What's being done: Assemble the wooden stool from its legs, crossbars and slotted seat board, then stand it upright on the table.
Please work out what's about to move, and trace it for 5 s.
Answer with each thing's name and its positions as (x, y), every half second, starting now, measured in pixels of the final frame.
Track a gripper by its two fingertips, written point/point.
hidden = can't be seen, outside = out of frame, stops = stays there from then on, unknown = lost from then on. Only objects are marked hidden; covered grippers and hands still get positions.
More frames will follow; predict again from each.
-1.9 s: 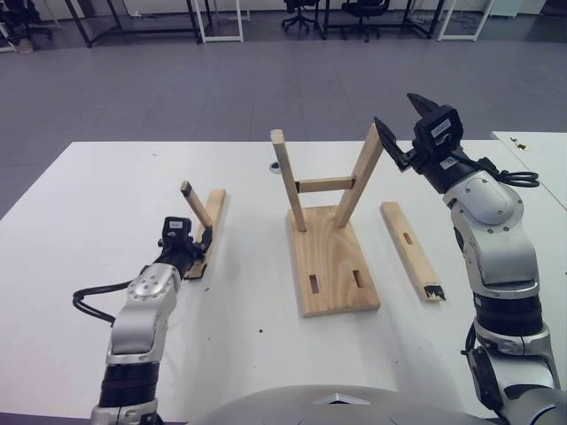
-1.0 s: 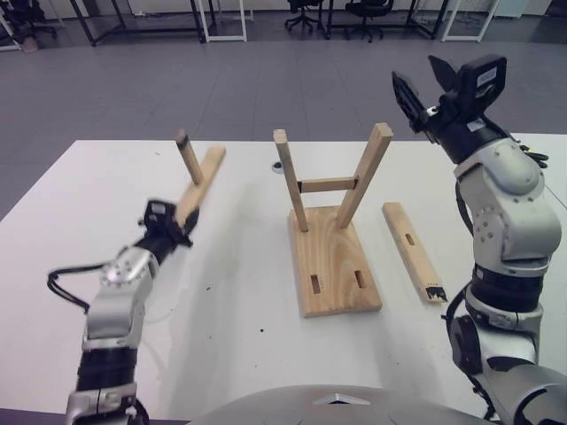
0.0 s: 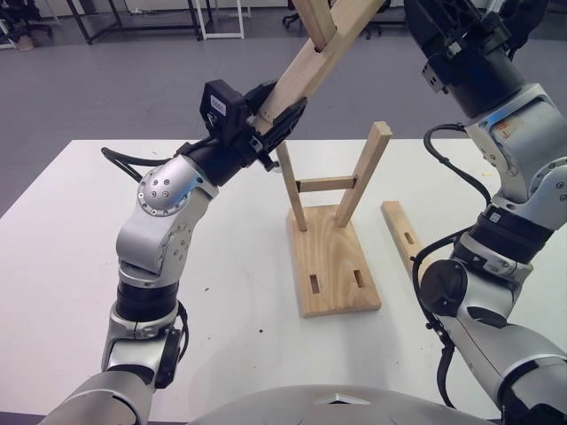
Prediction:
wooden leg with crossbar: (322, 49) (340, 70) (384, 118) (408, 196) (406, 231) (403, 232) (400, 234) (395, 232) (390, 231) (394, 230) (398, 229)
left gripper: (278, 81)/(307, 97) (291, 101)/(316, 121) (290, 123)/(317, 153) (238, 142)/(273, 163) (204, 149)/(243, 162) (202, 152)/(241, 165) (199, 155)/(238, 167) (203, 156)/(242, 168) (207, 157)/(246, 169) stops
right gripper: (403, 0)/(439, 0) (397, 0)/(422, 0) (432, 54)/(451, 56) (443, 146)/(461, 148) (430, 184)/(450, 185) (425, 184)/(446, 186) (420, 185)/(442, 188) (410, 183)/(433, 186) (400, 182)/(423, 184) (435, 153)/(462, 159) (470, 124)/(501, 133)

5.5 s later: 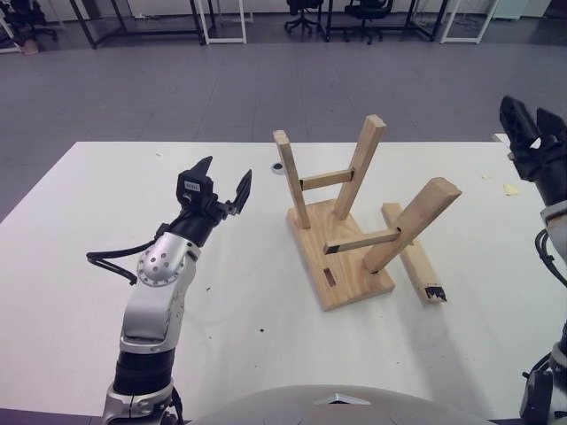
wooden leg with crossbar: (402, 228) (402, 228) (402, 228) (402, 228) (402, 228) (397, 229) (373, 236) (348, 244) (331, 249) (337, 242) (332, 231)
slotted wooden leg: (412, 251) (408, 251) (378, 125) (347, 26) (304, 45) (237, 82) (235, 134) (232, 186) (234, 227) (249, 223) (247, 220)
wooden seat board with two legs: (337, 224) (337, 224) (337, 224) (337, 224) (337, 224) (334, 224) (324, 224) (313, 224) (304, 224) (305, 221) (297, 213)
left gripper: (213, 156)/(251, 169) (227, 152)/(265, 167) (243, 68)/(274, 75) (248, 0)/(274, 0) (216, 0)/(241, 0) (168, 13)/(189, 12) (179, 76)/(200, 74) (191, 139)/(212, 135) (206, 189)/(226, 184) (226, 185)/(249, 182) (224, 183)/(245, 180)
right gripper: (506, 96)/(540, 108) (420, 224)/(444, 221) (373, 150)/(402, 125) (350, 67)/(384, 28) (374, 119)/(403, 85) (427, 208)/(446, 183) (398, 224)/(417, 196) (369, 239)/(389, 209) (347, 235)/(369, 204) (339, 160)/(373, 134) (294, 116)/(336, 76)

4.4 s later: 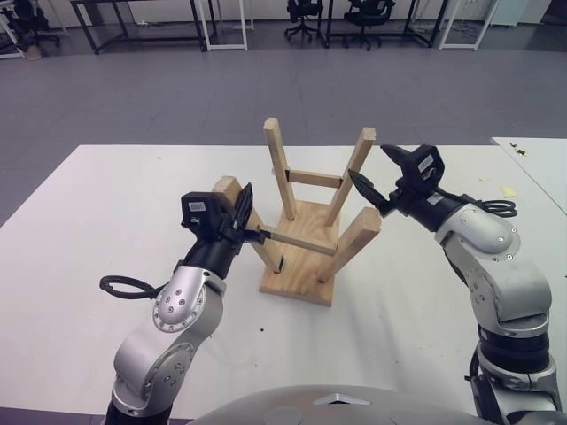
wooden leg with crossbar: (338, 244) (333, 233) (346, 215) (353, 215) (359, 215) (355, 216) (351, 216) (306, 232) (272, 240) (239, 248) (255, 205)
slotted wooden leg: (250, 224) (248, 221) (268, 205) (281, 204) (282, 205) (277, 203) (271, 201) (248, 196) (241, 195) (234, 193) (261, 220)
wooden seat board with two legs: (307, 222) (298, 215) (312, 201) (322, 202) (321, 198) (319, 199) (317, 200) (312, 212) (314, 225) (315, 238) (315, 248)
left gripper: (227, 186)/(250, 182) (225, 184)/(246, 180) (249, 167)/(268, 165) (269, 175)/(290, 175) (193, 56)/(246, 58) (188, 86)/(235, 88) (184, 117)/(224, 117) (178, 175)/(215, 178) (188, 219)/(224, 228) (199, 264)/(233, 278) (188, 243)/(224, 258)
right gripper: (348, 169)/(380, 145) (303, 125)/(343, 88) (289, 191)/(312, 157) (291, 192)/(317, 162) (306, 109)/(346, 73) (325, 142)/(359, 110) (345, 175)/(372, 147) (345, 227)/(354, 190) (354, 247)/(365, 215) (363, 268)/(377, 240) (376, 274)/(387, 241)

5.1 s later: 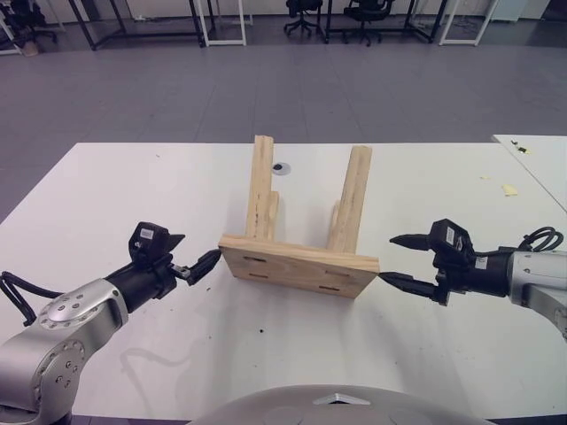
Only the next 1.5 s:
wooden leg with crossbar: (260, 194) (252, 218) (251, 217) (252, 144)
slotted wooden leg: (268, 227) hidden (260, 249) hidden
wooden seat board with two legs: (315, 250) (322, 264) (316, 266) (326, 198)
left gripper: (185, 236)/(221, 251) (216, 284)/(232, 327) (239, 272)/(252, 302) (236, 189)/(241, 211)
right gripper: (378, 274)/(389, 240) (389, 308)/(392, 267) (361, 296)/(369, 270) (400, 209)/(408, 184)

